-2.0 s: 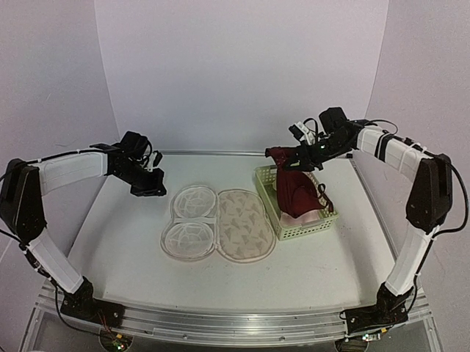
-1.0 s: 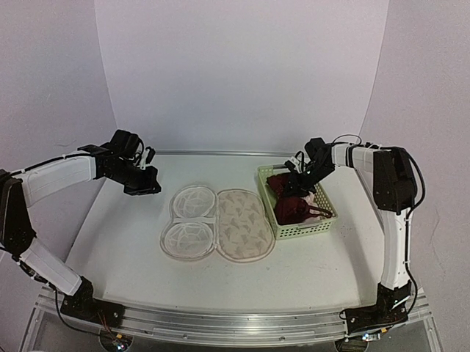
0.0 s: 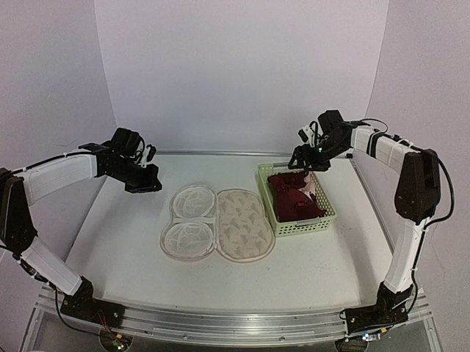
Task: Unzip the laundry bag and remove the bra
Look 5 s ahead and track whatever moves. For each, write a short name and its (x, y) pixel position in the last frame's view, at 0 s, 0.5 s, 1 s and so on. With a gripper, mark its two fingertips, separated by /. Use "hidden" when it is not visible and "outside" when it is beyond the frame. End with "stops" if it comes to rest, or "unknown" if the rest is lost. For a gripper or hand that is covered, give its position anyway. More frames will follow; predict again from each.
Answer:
dark red bra: (294, 198) (294, 198) (294, 198) (294, 198) (294, 198) (294, 198) (297, 198) (315, 195) (322, 194) stops
light green plastic basket: (296, 199) (296, 199) (296, 199) (296, 199) (296, 199) (296, 199) (299, 199) (318, 197) (325, 195) stops
pale pink garment: (303, 198) (303, 198) (303, 198) (303, 198) (303, 198) (303, 198) (306, 198) (324, 195) (332, 193) stops
robot's left gripper: (160, 188)/(160, 188) (162, 182)/(162, 182) (159, 177)/(162, 177) (146, 165)/(161, 163) (135, 158)/(159, 156) (131, 161)/(157, 159) stops
robot's right gripper: (290, 167)/(305, 169) (295, 156)/(316, 160) (308, 141)/(328, 152) (278, 165)/(292, 172) (245, 187)/(245, 187) (244, 199)/(244, 199) (261, 197)/(261, 197) (287, 203)/(287, 203) (289, 198)/(292, 198) (263, 203)/(275, 205) (260, 212)/(273, 214)

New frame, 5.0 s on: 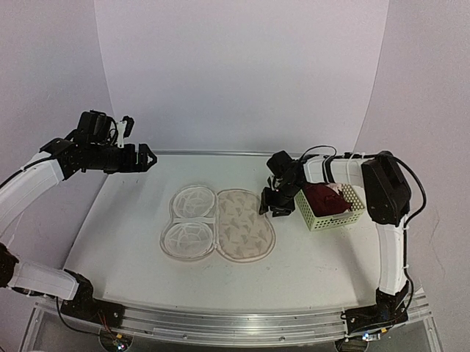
beige floral mesh laundry bag: (218, 224) (218, 224) (216, 224) (217, 224) (230, 219) (244, 214) (247, 212) (236, 217) (233, 219) (228, 220) (228, 221)
robot's right gripper: (260, 213)/(273, 215) (260, 217)/(271, 219) (261, 219)/(266, 220) (264, 219)/(264, 219) (277, 205)/(277, 205) (288, 194)/(288, 194) (272, 173)/(272, 173) (242, 184)/(242, 184) (217, 198)/(217, 198) (203, 212)/(206, 213) (193, 209)/(214, 211)

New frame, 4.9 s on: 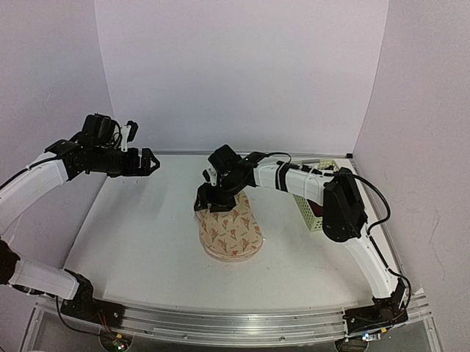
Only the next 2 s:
robot's left gripper: (133, 167)/(159, 165) (133, 167)/(159, 165) (135, 165)/(160, 163) (126, 164)/(148, 161) (113, 191)/(131, 186)
robot's right gripper: (196, 209)/(211, 211) (202, 195)/(229, 193) (264, 171)/(290, 166) (300, 183)/(327, 178) (327, 199)/(353, 202)

